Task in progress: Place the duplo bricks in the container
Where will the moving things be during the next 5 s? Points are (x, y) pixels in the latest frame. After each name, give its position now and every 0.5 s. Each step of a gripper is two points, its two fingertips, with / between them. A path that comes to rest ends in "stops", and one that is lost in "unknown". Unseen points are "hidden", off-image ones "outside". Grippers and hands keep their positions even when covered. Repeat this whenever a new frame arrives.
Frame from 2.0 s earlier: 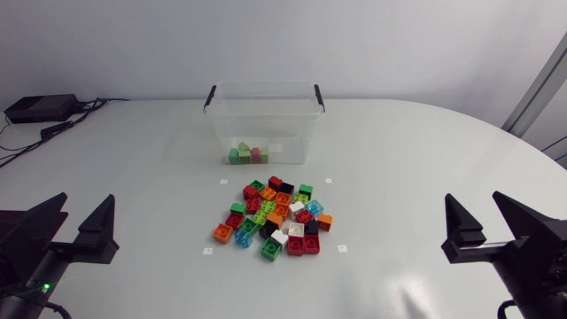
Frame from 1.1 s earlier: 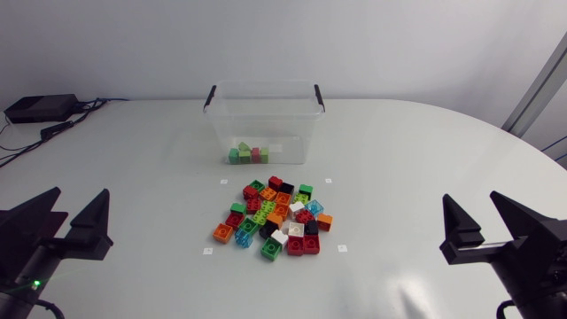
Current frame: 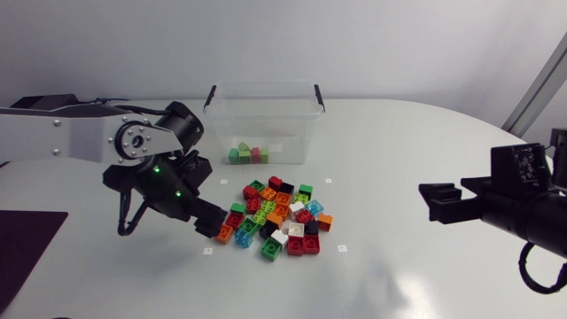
orange duplo brick: (222, 233) (222, 233) (221, 233) (210, 210) (208, 181) (220, 140) (231, 100) (249, 110) (269, 133) (273, 137) (273, 137)
orange duplo brick: (324, 222) (324, 222) (324, 222) (324, 222) (325, 216) (326, 202) (327, 188) (315, 150) (300, 107) (290, 87) hidden
robot's left gripper: (187, 223)/(218, 239) (202, 230)/(230, 246) (217, 230)/(230, 237) (205, 228)/(215, 235) (208, 173)/(219, 178) (216, 122)/(228, 125) (231, 96)/(242, 97) (220, 74)/(245, 76) (207, 92)/(240, 103) (221, 158)/(247, 180) (214, 193)/(232, 219)
robot's right gripper: (416, 191)/(460, 186) (392, 206)/(430, 194) (363, 221)/(394, 200) (332, 244)/(352, 217) (322, 238)/(335, 217) (325, 229)/(329, 222) (329, 202)/(334, 194) (312, 151)/(318, 144) (298, 112)/(305, 107) (291, 98)/(298, 94) (285, 92)/(295, 87)

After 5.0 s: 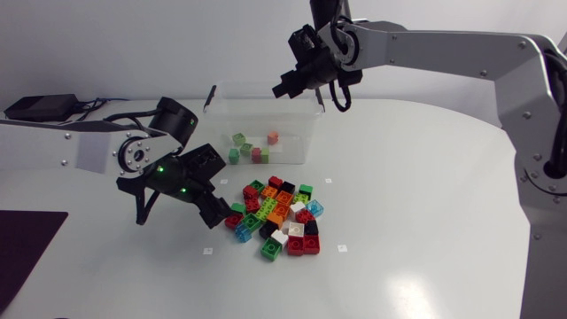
translucent blue duplo brick: (243, 233) (243, 233) (243, 233) hidden hidden (236, 254) (242, 257) (248, 261) (252, 259) hidden (250, 228)
red duplo brick: (295, 245) (295, 245) (295, 245) (295, 245) (410, 291) (417, 295) stops
red duplo brick: (311, 244) (311, 244) (311, 244) (311, 244) (449, 255) (463, 258) hidden hidden (463, 258) stops
green duplo brick: (252, 223) (252, 223) (252, 223) (255, 224) (272, 242) stops
black duplo brick: (268, 229) (268, 229) (268, 229) (268, 229) (301, 272) (307, 283) stops
robot's left gripper: (214, 193)/(232, 219) (227, 219)/(241, 250) (232, 228)/(247, 257) (242, 229)/(253, 248) (244, 229)/(251, 242) (237, 229)/(246, 246) (229, 242)/(238, 264) (231, 248)/(238, 277) (247, 245)/(252, 281) (255, 256)/(258, 266) (241, 245)/(244, 254)
robot's right gripper: (285, 92)/(295, 87) (288, 91)/(319, 78) (310, 111)/(343, 95) (324, 139)/(358, 120) (328, 163)/(360, 140) (362, 191)/(395, 164) (408, 227)/(441, 204) (424, 245)/(458, 220) (432, 248)/(467, 224) (438, 282)/(469, 254) (413, 305)/(428, 270)

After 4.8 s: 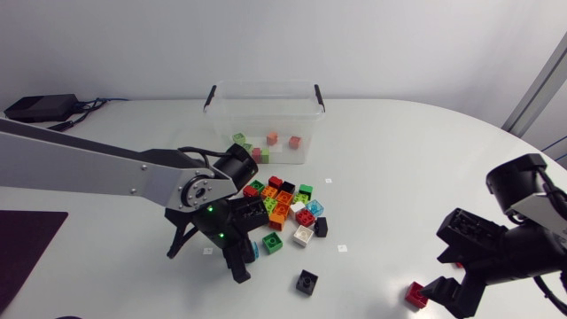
translucent blue duplo brick: (251, 252) (249, 194) (247, 136) (256, 92) (251, 144) (244, 144) (239, 144) stops
red duplo brick: (417, 295) (417, 293) (417, 292) (400, 211) (364, 168) (334, 127) (310, 93) hidden (285, 130) (282, 154) (282, 154)
robot's left gripper: (249, 256)/(251, 265) (235, 211)/(239, 219) (247, 143)/(253, 149) (255, 101)/(262, 104) (241, 88)/(259, 94) (213, 117)/(240, 128) (196, 199)/(223, 218) (187, 256)/(214, 283) (194, 290)/(226, 314) outside outside
robot's right gripper: (419, 299)/(438, 265) (414, 313)/(424, 279) (412, 306)/(416, 291) (392, 225)/(398, 214) (357, 181)/(365, 172) (325, 125)/(335, 118) (298, 99)/(307, 94) (278, 95)/(287, 90) (282, 97)/(307, 85) (315, 95)/(344, 84) (326, 101)/(355, 90)

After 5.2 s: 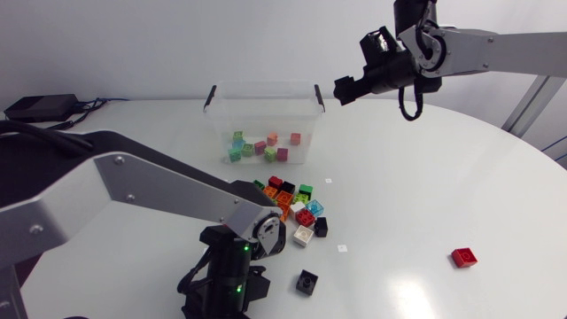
green duplo brick: hidden hidden (219, 299) hidden hidden hidden hidden (257, 154) stops
black duplo brick: (307, 283) (307, 283) (307, 283) (307, 283) (311, 275) (320, 258) (314, 191) (308, 125) (297, 101) (286, 91) (290, 142)
robot's left gripper: outside outside (214, 302)/(225, 311) (227, 209)/(238, 214) (234, 135)/(245, 138) (240, 112)/(250, 114) (230, 95)/(249, 98) (203, 73)/(236, 80) (200, 133)/(227, 153) (211, 177)/(230, 204) (217, 211)/(230, 239)
robot's right gripper: (332, 98)/(361, 87) (344, 89)/(376, 77) (338, 200)/(362, 167) (311, 290)/(325, 249) (300, 301)/(314, 264) (316, 270)/(322, 256) (315, 202)/(323, 191) (302, 133)/(312, 126) (296, 105)/(306, 100) (287, 92)/(297, 88) (284, 92)/(311, 82)

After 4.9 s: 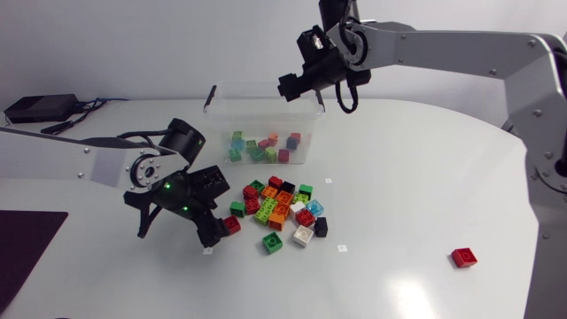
red duplo brick: (463, 258) (463, 258) (463, 258) (463, 258) (464, 258) (459, 252) (430, 221) (380, 168) (330, 116) (301, 92) (292, 123)
black duplo brick: (292, 143) (281, 140) stops
red duplo brick: (230, 225) (230, 225) (233, 227) (230, 218) (232, 197) (243, 147) (248, 111) (242, 129) (236, 146) stops
robot's left gripper: (216, 211)/(229, 239) (220, 219)/(231, 245) (227, 227)/(234, 244) (223, 223)/(228, 233) (227, 201)/(231, 211) (236, 152)/(243, 160) (242, 108)/(250, 114) (235, 90)/(244, 93) (222, 85)/(245, 95) (196, 85)/(225, 103) (200, 131)/(224, 152)
robot's right gripper: (281, 96)/(305, 87) (337, 98)/(370, 87) (397, 178)/(431, 168) (443, 226)/(480, 219) (448, 255)/(479, 249) (451, 262)/(464, 258) (414, 220)/(424, 215) (361, 173)/(370, 168) (319, 122)/(329, 117) (293, 96)/(302, 92) (277, 92)/(295, 86)

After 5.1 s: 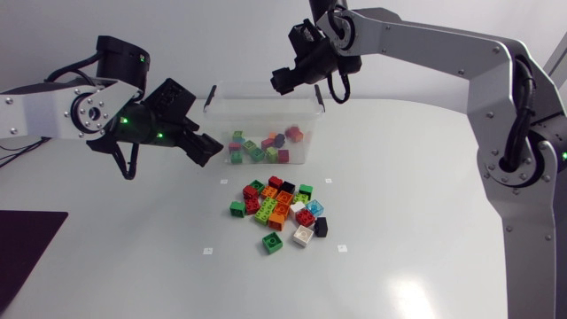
red duplo brick: (291, 132) (294, 136) (297, 140) stops
black duplo brick: (321, 227) (321, 227) (321, 227) (320, 226) (316, 224) (313, 217) (312, 188) (311, 160) (308, 132) (293, 107) (277, 82)
green duplo brick: (237, 209) (237, 209) (237, 209) (236, 207) (226, 195) (221, 182) (235, 168) (248, 153) (260, 142) (262, 145) (264, 148)
robot's left gripper: (200, 132)/(224, 153) (212, 174)/(226, 201) (232, 201)/(233, 232) (243, 211)/(240, 233) (235, 225)/(233, 234) (220, 171)/(221, 181) (240, 96)/(246, 103) (245, 91)/(253, 96) (237, 90)/(258, 102) (218, 99)/(241, 121) (236, 164)/(249, 194)
robot's right gripper: (275, 92)/(297, 85) (285, 96)/(315, 86) (309, 152)/(339, 137) (317, 208)/(346, 189) (313, 228)/(339, 211) (317, 231)/(337, 219) (325, 229)/(333, 224) (326, 192)/(334, 189) (311, 131)/(319, 128) (293, 106)/(300, 104) (282, 93)/(289, 91)

